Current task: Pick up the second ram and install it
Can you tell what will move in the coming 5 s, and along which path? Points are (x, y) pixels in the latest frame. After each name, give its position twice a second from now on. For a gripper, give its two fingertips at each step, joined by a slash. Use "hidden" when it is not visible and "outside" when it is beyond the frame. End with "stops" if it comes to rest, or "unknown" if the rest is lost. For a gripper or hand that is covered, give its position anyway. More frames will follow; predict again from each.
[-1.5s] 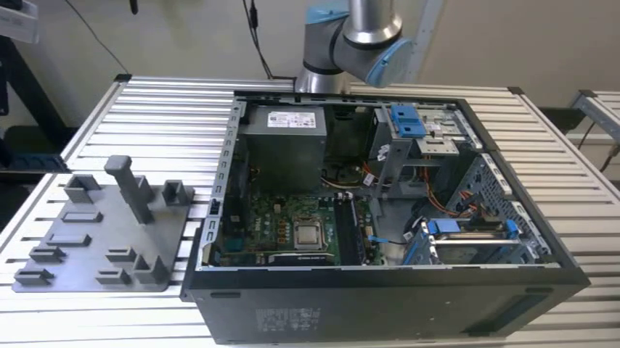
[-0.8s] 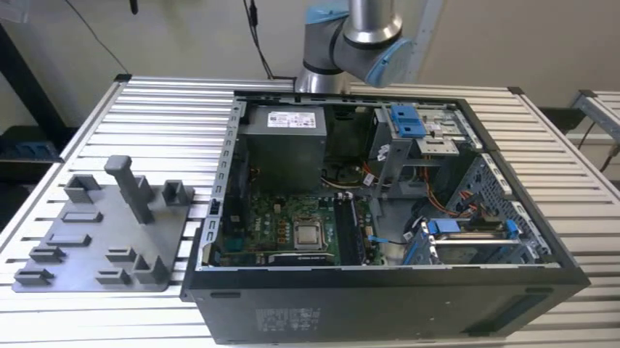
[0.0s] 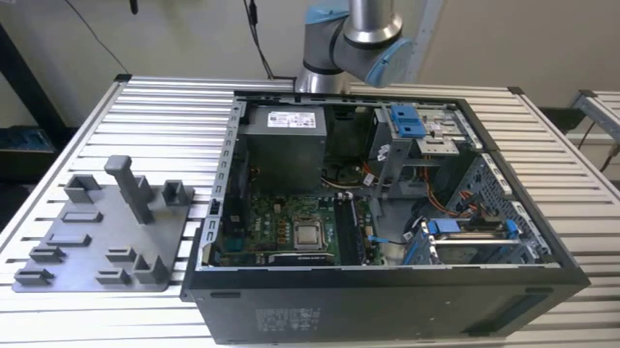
blue RAM stick: (0, 137) (0, 137) (0, 137) (0, 137) (0, 137) (1, 137) (7, 137) (16, 137) (25, 138) (36, 138) (47, 138)
gripper: outside outside outside outside outside (0, 141)/outside (10, 141)/(8, 144) (20, 141)/(18, 144) (30, 141)/(28, 144) (41, 141)/(38, 144) (52, 141)/(50, 144)

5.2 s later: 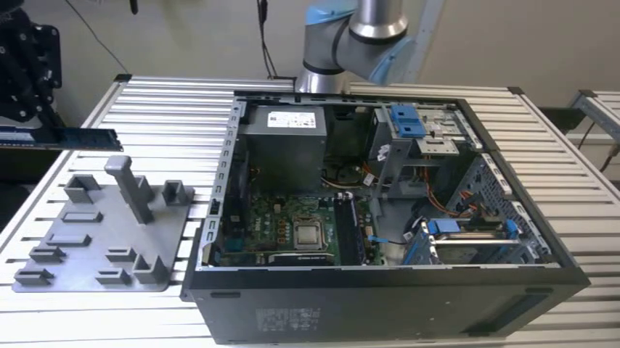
blue RAM stick: (51, 138) (64, 138) (77, 138) (89, 138) (102, 138) (117, 138) (133, 138) (146, 138) (159, 138) (171, 138) (184, 138)
gripper: (57, 141)/(55, 144) (68, 141)/(66, 144) (81, 141)/(79, 144) (93, 141)/(92, 144) (107, 141)/(106, 144) (122, 141)/(121, 144) (138, 141)/(137, 144) (153, 141)/(152, 144) (168, 141)/(167, 143) (181, 141)/(180, 143) (191, 141)/(190, 143)

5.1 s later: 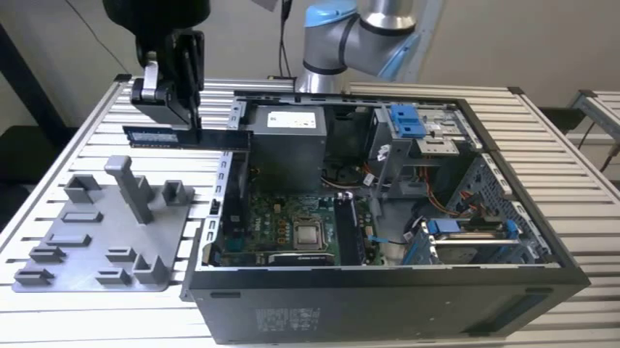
blue RAM stick: (187, 138) (200, 138) (215, 138) (230, 138) (247, 139) (262, 139) (278, 139) (293, 139) (308, 139) (321, 139) (334, 139)
gripper: (193, 141)/(192, 143) (203, 141)/(203, 143) (217, 141)/(216, 143) (232, 141)/(231, 143) (248, 141)/(247, 143) (263, 141)/(263, 143) (279, 141)/(279, 143) (294, 141)/(294, 143) (309, 141)/(309, 143) (322, 141)/(322, 143) (335, 141)/(335, 143)

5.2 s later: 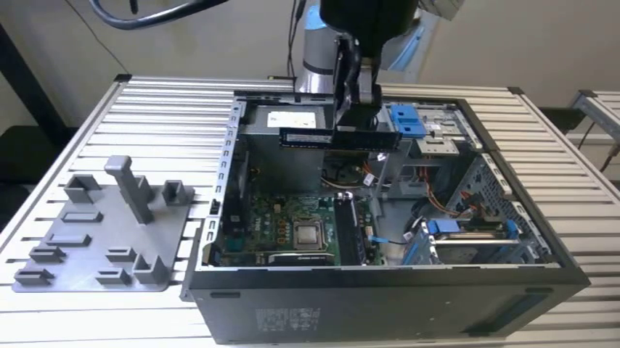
blue RAM stick: (340, 139) (350, 140) (359, 140) (369, 140) (379, 140) (388, 140) (395, 140) (395, 136) (393, 131) (391, 127) (389, 122)
gripper: (340, 141)/(340, 143) (351, 141)/(351, 143) (360, 141)/(361, 143) (367, 141)/(368, 143) (376, 141)/(377, 143) (386, 141)/(387, 143) (395, 141)/(396, 143) (395, 141)/(396, 143) (395, 140)/(396, 142) (393, 133)/(393, 136) (389, 125)/(390, 127)

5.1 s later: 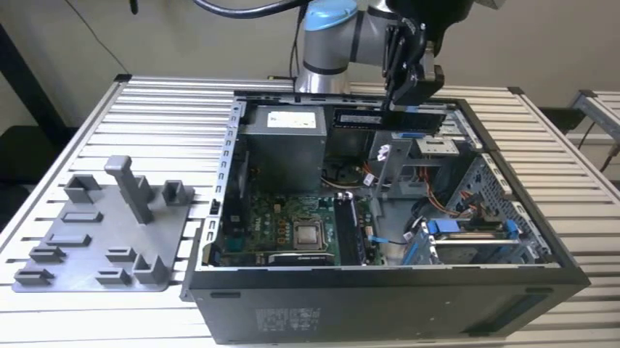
blue RAM stick: (388, 121) (387, 117) (386, 113) (385, 109) stops
gripper: (389, 123)/(389, 125) (385, 115)/(386, 117) (383, 108)/(383, 109) stops

